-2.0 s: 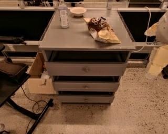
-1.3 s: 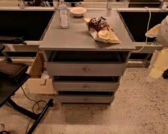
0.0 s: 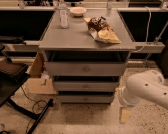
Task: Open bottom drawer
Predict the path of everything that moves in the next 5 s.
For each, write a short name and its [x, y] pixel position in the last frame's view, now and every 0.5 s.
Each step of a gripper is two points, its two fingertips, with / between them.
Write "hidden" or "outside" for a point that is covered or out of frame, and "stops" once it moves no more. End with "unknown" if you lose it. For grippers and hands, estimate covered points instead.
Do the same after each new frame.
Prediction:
white robot gripper with yellow fingers: [117, 89]/[122, 123] [118, 95]/[122, 127] [117, 97]/[121, 128] [109, 99]/[113, 128] [105, 97]/[107, 123] [103, 96]/[104, 119] [100, 96]/[102, 119] [99, 96]/[102, 119] [99, 95]/[102, 117] [99, 94]/[102, 114] [99, 93]/[102, 113]

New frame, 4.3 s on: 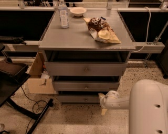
white robot gripper with yellow fingers: [99, 94]/[102, 115] [99, 93]/[102, 114] [99, 93]/[102, 112] [99, 93]/[101, 111] [99, 95]/[100, 107] [99, 98]/[99, 103] [99, 100]/[99, 104] [99, 101]/[100, 104] [100, 101]/[100, 105] stops

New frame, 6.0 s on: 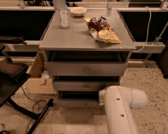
grey wooden drawer with round knob: [86, 100] [86, 100] [86, 100] [86, 101] [86, 103] [86, 104] [86, 104] [86, 105] [86, 106] [86, 107] [86, 108]
white robot gripper with yellow fingers: [101, 101]/[101, 105] [101, 98]/[102, 109] [100, 96]/[102, 111] [100, 101]/[101, 111] [101, 109]/[102, 112] [102, 110]/[102, 114] [102, 111]/[103, 115] [103, 113]/[104, 116] [103, 114]/[104, 118] [104, 115]/[104, 119] [104, 118]/[105, 122]

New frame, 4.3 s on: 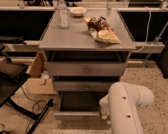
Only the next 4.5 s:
grey wooden drawer with round knob: [86, 107] [86, 108] [86, 108] [86, 109] [86, 110] [86, 111] stops
white robot gripper with yellow fingers: [103, 115]/[104, 119] [104, 117]/[105, 121] [105, 119]/[106, 123] [106, 121]/[106, 125] [106, 123]/[107, 127] [107, 126]/[108, 130] [107, 126]/[108, 131] [107, 124]/[108, 133] [109, 118]/[111, 133] [111, 117]/[114, 133]

